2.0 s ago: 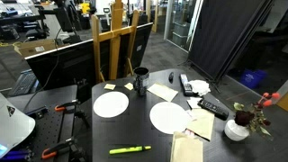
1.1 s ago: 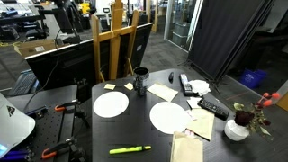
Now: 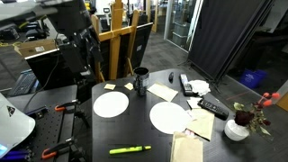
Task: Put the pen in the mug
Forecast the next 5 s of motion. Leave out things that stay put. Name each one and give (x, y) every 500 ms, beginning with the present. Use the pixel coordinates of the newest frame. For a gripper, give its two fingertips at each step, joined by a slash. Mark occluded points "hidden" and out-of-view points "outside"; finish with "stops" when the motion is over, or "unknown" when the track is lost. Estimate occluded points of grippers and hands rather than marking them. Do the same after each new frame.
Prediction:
gripper: (94, 80)/(101, 62) (100, 110)/(106, 88) (109, 133)/(111, 107) (116, 146)/(116, 120) (115, 153)/(118, 127) (117, 157)/(120, 132) (117, 159)/(120, 133) (126, 159)/(127, 134) (132, 158)/(132, 135) (134, 160)/(134, 141) (135, 155)/(135, 150)

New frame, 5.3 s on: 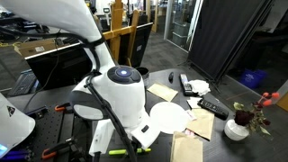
yellow highlighter pen: (130, 151) (133, 137) (135, 122) (138, 99) (135, 76) (133, 57) (133, 57) (133, 57) (133, 57) (133, 56) (133, 54)
gripper: (135, 154)/(135, 151) (135, 146)/(135, 142) (142, 124)/(141, 121) (144, 101)/(143, 99) (142, 75)/(140, 73) (141, 57)/(139, 56) (140, 58)/(139, 57) (139, 59)/(138, 58) (139, 59)/(138, 57) (139, 56)/(137, 54) (140, 51)/(138, 50)

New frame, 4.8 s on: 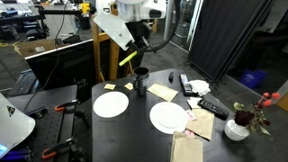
yellow highlighter pen: (133, 55) (133, 52) (132, 48) (130, 45) hidden hidden hidden hidden hidden hidden hidden
gripper: (140, 54)/(137, 52) (141, 48)/(138, 46) (138, 43)/(135, 42) (133, 38)/(130, 38) (130, 37)/(127, 37) (130, 37)/(127, 37) (134, 35)/(131, 36) (133, 39)/(130, 39) (134, 45)/(131, 46) (137, 47)/(134, 47) (140, 48)/(137, 48)

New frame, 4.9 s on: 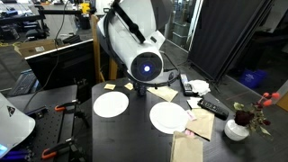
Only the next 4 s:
gripper: (140, 46)/(137, 47) (140, 52)/(138, 52) (140, 57)/(137, 58) (138, 63)/(136, 63) (142, 65)/(132, 65) (146, 64)/(130, 64) (148, 51)/(131, 53) (149, 30)/(131, 33) (147, 10)/(128, 15)

